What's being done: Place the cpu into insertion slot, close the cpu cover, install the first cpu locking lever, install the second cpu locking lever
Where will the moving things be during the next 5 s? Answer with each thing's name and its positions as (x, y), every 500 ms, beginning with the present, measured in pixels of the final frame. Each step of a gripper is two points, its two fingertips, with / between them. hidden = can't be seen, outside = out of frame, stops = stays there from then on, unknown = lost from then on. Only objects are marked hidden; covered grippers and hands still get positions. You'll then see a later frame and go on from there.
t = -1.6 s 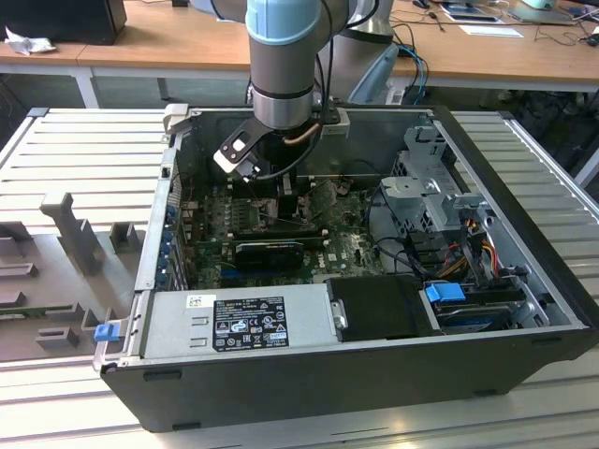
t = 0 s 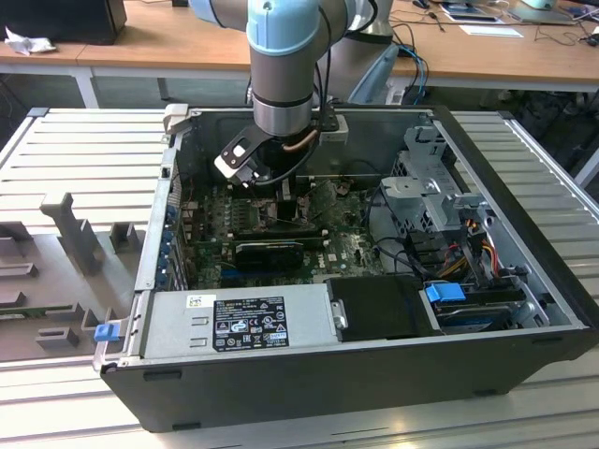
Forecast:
gripper: (284, 225)/(282, 206) (284, 225)/(282, 206) (284, 226)/(282, 204) (284, 221)/(282, 200) (283, 208)/(283, 208) (283, 207)/(283, 207) (283, 205)/(283, 205) (284, 204)/(284, 204) (286, 204)/(286, 204) (287, 202)/(287, 202) (287, 198)/(287, 198)

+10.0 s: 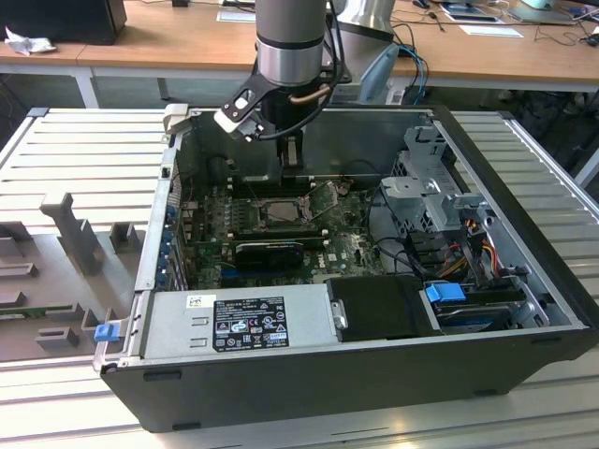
gripper: (288, 186)/(288, 186) (288, 185)/(288, 184) (288, 184)/(288, 183) (288, 183)/(288, 182) (288, 181)/(288, 180) (292, 180)/(292, 180) (301, 180)/(301, 180) (314, 180)/(314, 180) (316, 183)/(316, 183) (318, 185)/(318, 185) (328, 188)/(328, 188)

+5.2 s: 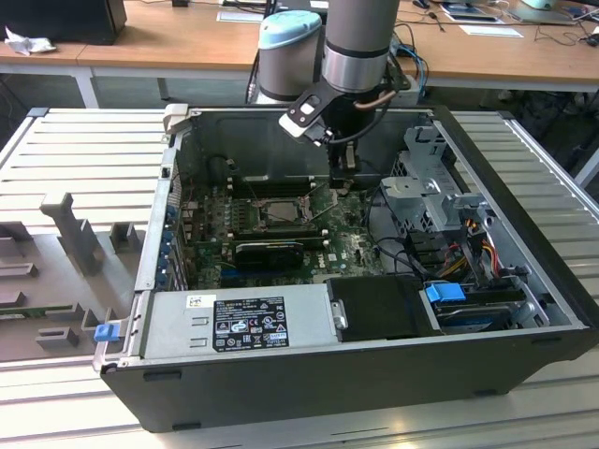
metal CPU socket cover: (322, 199) (322, 199) (322, 199) (322, 199) (321, 198) (320, 198) (319, 197) (318, 197) (316, 197) (313, 196) (306, 199)
gripper: (333, 188)/(333, 188) (342, 189)/(342, 188) (347, 193)/(347, 193) (345, 195)/(345, 195) (342, 195)/(342, 195) (340, 195)/(340, 195) (338, 195)/(338, 195) (338, 195)/(337, 195) (337, 195)/(337, 195) (332, 195)/(332, 195) (322, 195)/(322, 195)

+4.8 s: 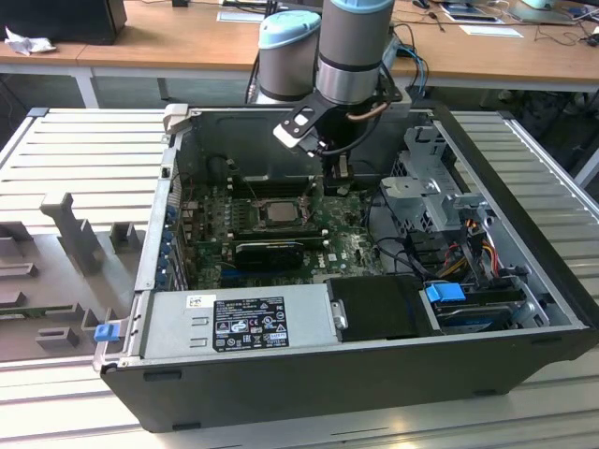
metal CPU socket cover: (312, 195) (298, 203) (285, 211) stops
gripper: (327, 195)/(327, 195) (316, 196)/(316, 195) (304, 196)/(304, 196) (300, 200)/(300, 200) (297, 201)/(297, 201) (292, 202)/(292, 201) (288, 202)/(288, 201) (286, 201)/(286, 201) (286, 199)/(286, 198) stops

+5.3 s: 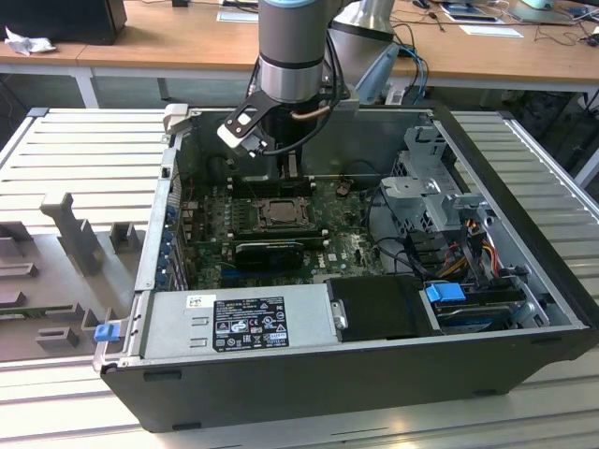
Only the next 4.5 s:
gripper: (286, 195)/(286, 195) (286, 193)/(286, 193) (286, 190)/(286, 190) (287, 187)/(287, 187) stops

